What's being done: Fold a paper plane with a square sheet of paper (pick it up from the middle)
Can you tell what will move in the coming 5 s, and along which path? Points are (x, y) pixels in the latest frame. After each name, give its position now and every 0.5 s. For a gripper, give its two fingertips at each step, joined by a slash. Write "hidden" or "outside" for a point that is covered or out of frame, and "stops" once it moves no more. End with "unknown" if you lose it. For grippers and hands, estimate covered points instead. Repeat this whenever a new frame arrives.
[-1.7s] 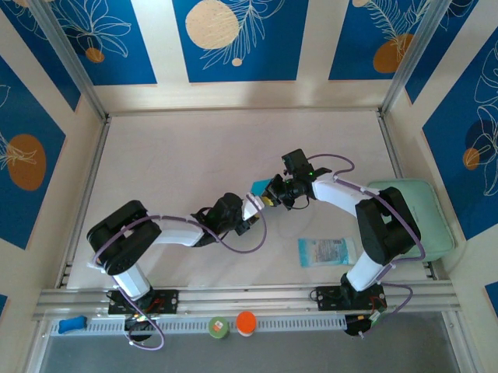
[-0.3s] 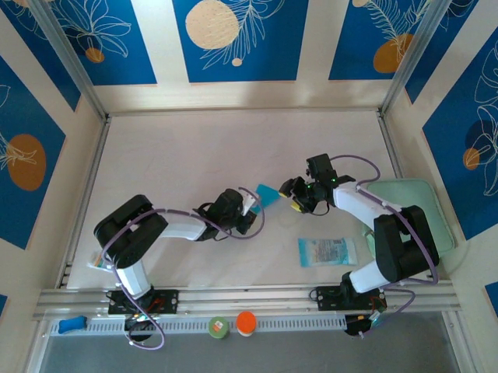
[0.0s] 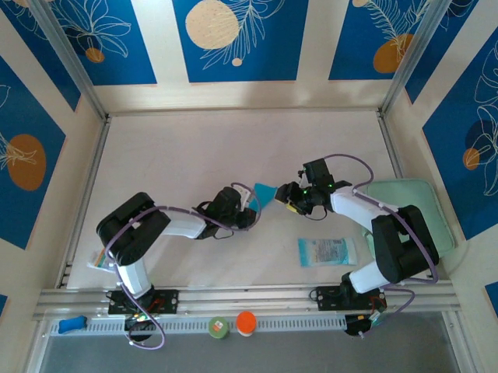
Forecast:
folded blue paper: (260, 199) (259, 198) (257, 198) (257, 198) (254, 198) (251, 199) stops
robot's left gripper: (254, 214)/(254, 214) (253, 214)/(253, 214) (252, 214)/(252, 214) (253, 213)/(255, 212) (251, 212)/(252, 212) (249, 211)/(249, 211) (249, 212)/(249, 212) (249, 212)/(250, 211) (245, 214)/(248, 211) stops
robot's right gripper: (278, 199)/(288, 205) (268, 206)/(277, 210) (263, 204)/(272, 207) (260, 204)/(271, 207) (260, 203)/(272, 207) (262, 200)/(273, 203) (252, 198)/(264, 199) stops

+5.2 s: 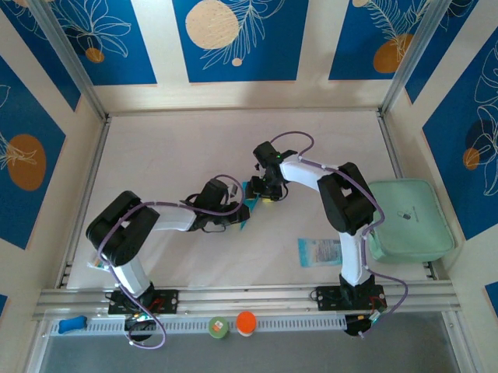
robot's right gripper: (251, 199)/(265, 200) (251, 199)/(265, 200) (251, 198)/(265, 200) (252, 199)/(264, 200) (251, 201)/(264, 200) (251, 201)/(265, 200) (251, 198)/(264, 199) (250, 193)/(256, 194) (244, 200)/(247, 201) stops

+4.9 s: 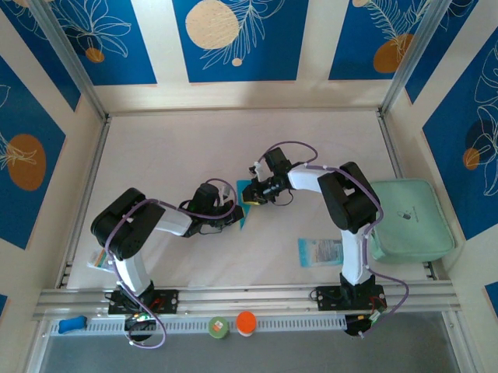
robot's right gripper: (243, 202)/(245, 202) (243, 203)/(245, 204) (243, 203)/(246, 203) (244, 203)/(246, 203) (243, 203)/(245, 204) (242, 203)/(245, 203) (242, 203)/(245, 203) (242, 202)/(246, 203) (241, 191)/(248, 192) (252, 192)/(265, 193) (247, 197)/(262, 196)

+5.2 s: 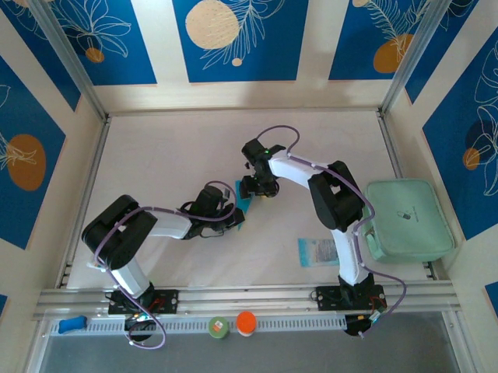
robot's left gripper: (243, 219)/(245, 218) (243, 220)/(244, 219) (243, 220)/(244, 219) (241, 221)/(243, 220) (239, 226)/(240, 225) (234, 225)/(236, 224) (243, 214)/(244, 213) stops
robot's right gripper: (247, 198)/(262, 196) (247, 200)/(263, 196) (247, 200)/(263, 196) (247, 201)/(263, 197) (247, 201)/(263, 197) (247, 201)/(263, 197) (247, 201)/(264, 197) (247, 198)/(263, 196) (249, 193)/(263, 192) (246, 183)/(255, 183) (244, 193)/(252, 193)

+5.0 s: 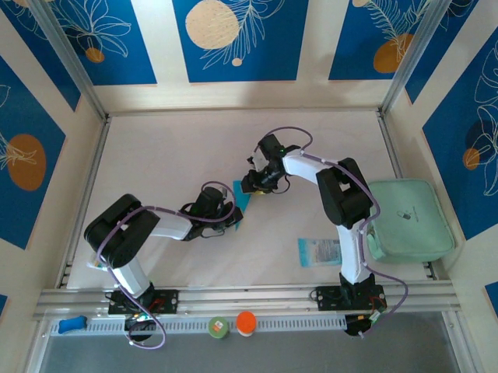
robot's left gripper: (241, 216)/(242, 215) (240, 214)/(243, 212) (231, 212)/(236, 208) (232, 210)/(237, 207) stops
robot's right gripper: (244, 193)/(252, 193) (241, 195)/(249, 194) (241, 195)/(250, 194) (240, 195)/(250, 194) (240, 195)/(250, 194) (239, 195)/(250, 194) (239, 195)/(250, 194) (249, 190)/(260, 191) (240, 200)/(243, 200) (240, 202)/(242, 202) (242, 204)/(243, 204)

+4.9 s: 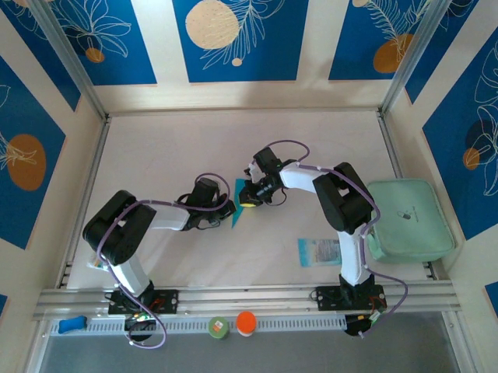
robot's left gripper: (235, 210)/(235, 210) (235, 209)/(235, 209) (231, 204)/(234, 202) (237, 210)/(241, 207) (238, 214)/(240, 213) (239, 215)/(239, 214) (239, 215)/(239, 215) (239, 216)/(239, 215) (239, 216)/(240, 215) (244, 205)/(245, 204) (243, 209)/(243, 209)
robot's right gripper: (241, 204)/(243, 204) (243, 205)/(245, 205) (243, 205)/(245, 205) (243, 205)/(245, 205) (243, 205)/(245, 205) (244, 205)/(245, 205) (243, 190)/(244, 191) (249, 188)/(251, 188) stops

